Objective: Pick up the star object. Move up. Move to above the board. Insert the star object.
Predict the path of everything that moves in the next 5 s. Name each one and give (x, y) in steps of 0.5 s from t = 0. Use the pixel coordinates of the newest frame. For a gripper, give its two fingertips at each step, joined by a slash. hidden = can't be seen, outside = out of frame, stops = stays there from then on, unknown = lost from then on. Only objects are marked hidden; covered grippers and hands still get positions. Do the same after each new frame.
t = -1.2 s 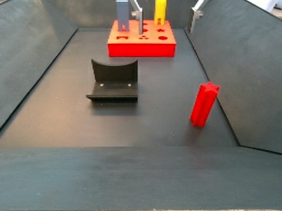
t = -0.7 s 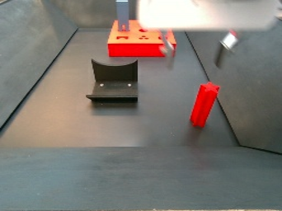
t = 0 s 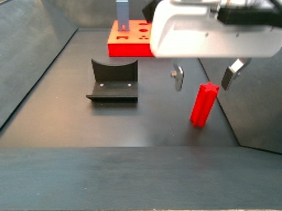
red star peg: (204, 105) (204, 106) (203, 106) (203, 107) (206, 101) (213, 85) (224, 69) (242, 40) (260, 4) hidden hidden
gripper: (181, 88)/(221, 87) (182, 100)/(221, 98) (193, 99)/(211, 98) (196, 100)/(213, 99) (198, 94)/(216, 93) (203, 78)/(223, 78) (215, 58)/(238, 59) (233, 23)/(260, 25) outside outside outside

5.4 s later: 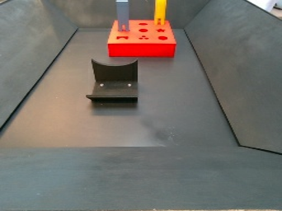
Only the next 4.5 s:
red star peg: hidden hidden hidden hidden (158, 1) (160, 6) (161, 13) (162, 17) (163, 21) (163, 25)
gripper: outside outside outside outside outside outside (156, 7)/(166, 6) (157, 10)/(166, 9) (159, 15)/(167, 14) (158, 23)/(166, 22)

